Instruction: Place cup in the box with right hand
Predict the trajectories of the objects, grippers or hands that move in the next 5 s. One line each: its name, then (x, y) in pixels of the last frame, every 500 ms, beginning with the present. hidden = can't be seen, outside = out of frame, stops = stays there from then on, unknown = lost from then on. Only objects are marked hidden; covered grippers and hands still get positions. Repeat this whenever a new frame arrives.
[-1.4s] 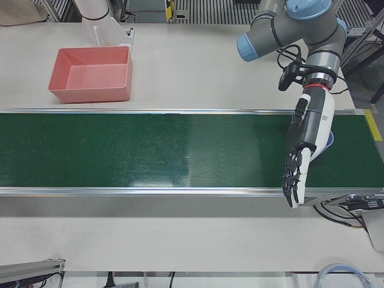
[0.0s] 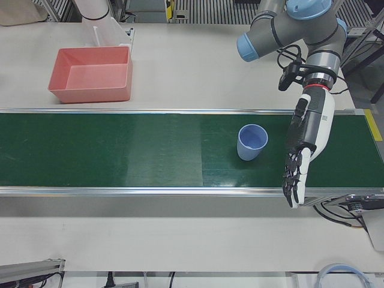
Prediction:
blue plastic cup: (251, 142) (229, 142) (206, 142) (184, 142) (159, 142) (135, 142) (111, 142) (86, 142) (61, 142) (38, 142) (24, 142)

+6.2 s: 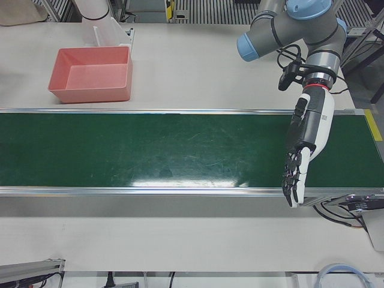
blue plastic cup: hidden hidden hidden hidden hidden hidden hidden (54, 49) (67, 60) (91, 79) (99, 87)

